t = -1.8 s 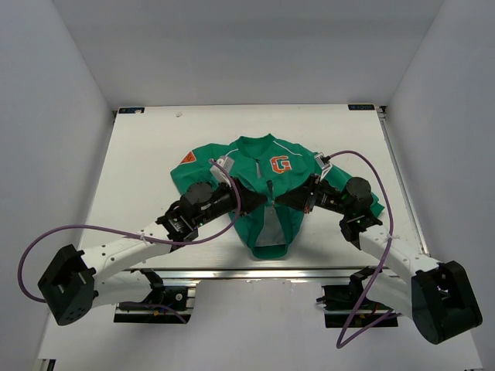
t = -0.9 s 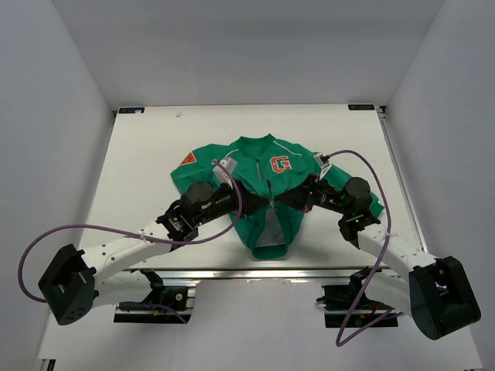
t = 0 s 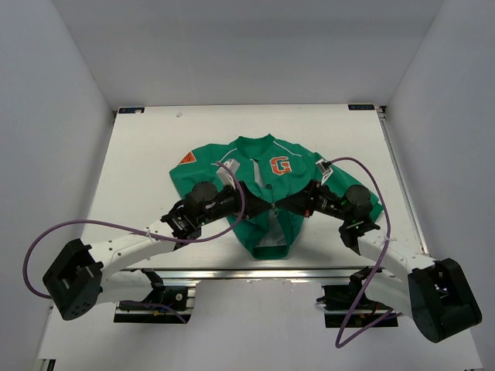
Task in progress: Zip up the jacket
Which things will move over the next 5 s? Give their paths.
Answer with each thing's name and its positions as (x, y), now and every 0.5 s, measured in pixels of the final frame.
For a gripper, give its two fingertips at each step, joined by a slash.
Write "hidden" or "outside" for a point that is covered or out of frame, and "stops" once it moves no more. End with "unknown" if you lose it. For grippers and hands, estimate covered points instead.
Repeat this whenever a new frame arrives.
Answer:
robot's left gripper: (268, 204)/(271, 205) (270, 204)/(271, 204) (268, 206)/(269, 206) (270, 208)/(271, 208) (269, 212)/(270, 212) (268, 213)/(269, 212) (267, 213)/(268, 213) (267, 213)/(268, 213) (266, 214)/(267, 214) (263, 220)/(264, 220) (262, 221)/(262, 222)
robot's right gripper: (276, 201)/(276, 201) (276, 198)/(276, 198) (274, 197)/(274, 197) (274, 200)/(275, 201) (279, 215)/(286, 215) (268, 233)/(275, 233) (266, 222)/(271, 222) (266, 219)/(269, 219) stops

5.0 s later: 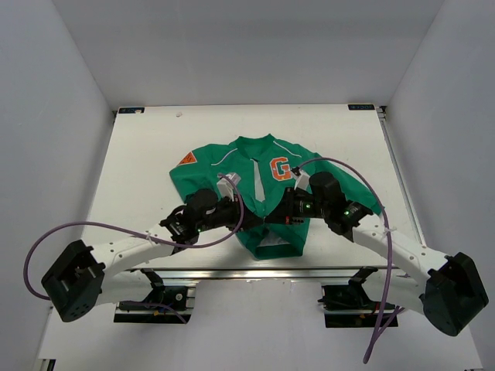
robot's left gripper: (262, 221)/(262, 222) (249, 222)/(263, 225) (253, 214)/(265, 220) (264, 220)/(276, 224) (264, 210)/(272, 211) (267, 207)/(267, 207) (260, 215)/(260, 215) (256, 219)/(261, 219) (260, 209)/(269, 208) (267, 204)/(268, 204) (262, 202)/(269, 200)
robot's right gripper: (266, 218)/(266, 218) (268, 216)/(268, 216) (267, 208)/(267, 208) (265, 209)/(265, 209) (266, 211)/(266, 211) (268, 211)/(268, 211) (269, 208)/(269, 208) (269, 205)/(269, 205) (268, 210)/(268, 210) stops

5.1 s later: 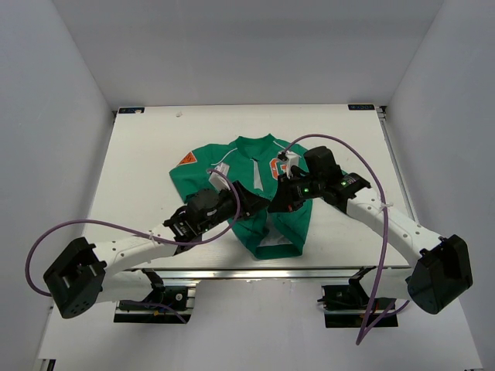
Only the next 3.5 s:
robot's left gripper: (262, 202)/(269, 200) (264, 202)/(264, 202) (254, 211)/(254, 211) (241, 225)/(241, 225) (231, 233)/(231, 233) (217, 243)/(237, 237) (197, 188)/(221, 177) (152, 163)/(175, 149)
robot's right gripper: (268, 210)/(268, 210) (267, 210)/(267, 210) (268, 204)/(268, 204) (266, 184)/(266, 184) (277, 142)/(277, 142) (266, 131)/(283, 128) (302, 108)/(325, 108) (322, 169)/(346, 173)

